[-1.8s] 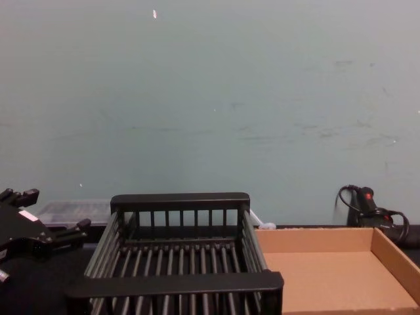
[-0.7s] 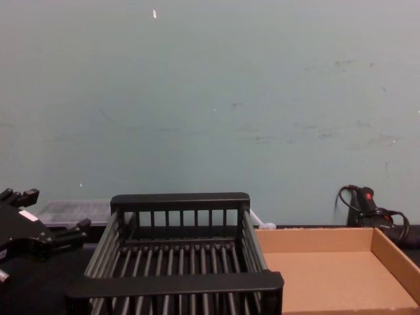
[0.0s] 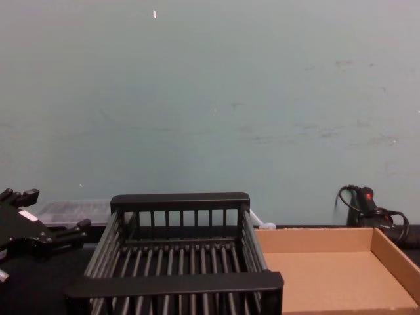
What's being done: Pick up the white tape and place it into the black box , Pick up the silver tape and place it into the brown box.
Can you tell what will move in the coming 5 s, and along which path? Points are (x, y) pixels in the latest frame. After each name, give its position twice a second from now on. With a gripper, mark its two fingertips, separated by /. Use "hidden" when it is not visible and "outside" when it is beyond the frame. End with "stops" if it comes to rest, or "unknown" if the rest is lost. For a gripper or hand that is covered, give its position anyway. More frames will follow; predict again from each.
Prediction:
white tape roll: hidden hidden hidden hidden (416, 304) (399, 285) (363, 258) (324, 242) (287, 234) (255, 227) (232, 224)
right gripper: outside outside outside outside outside (408, 262)/(414, 255) (375, 239)/(380, 233) (335, 223)/(342, 217) (300, 214)/(307, 208) (267, 207)/(274, 201) (245, 204)/(252, 197)

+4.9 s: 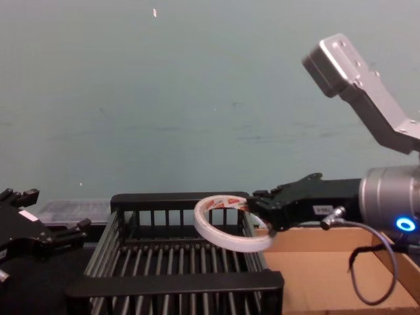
white tape roll: (234, 224) (220, 223) (220, 222) (225, 270) stops
right gripper: (248, 204)/(255, 198) (234, 203)/(241, 197) (234, 202)/(240, 196) (226, 207)/(245, 193) (217, 214)/(253, 188) (238, 233)/(275, 202) (259, 252)/(297, 217) (280, 272)/(319, 231) outside outside outside

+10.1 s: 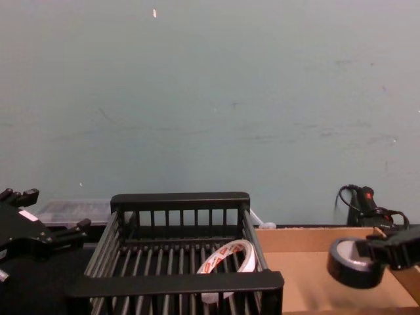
silver tape roll: (356, 263) (357, 251) (356, 252) (357, 268) (358, 285) stops
right gripper: (357, 248)/(368, 242) (359, 238)/(369, 232) (359, 238)/(369, 232) (351, 241)/(375, 230) (343, 245)/(381, 228) (349, 242)/(390, 225) (368, 233)/(411, 221) (392, 254)/(419, 238) (400, 263)/(419, 246) stops

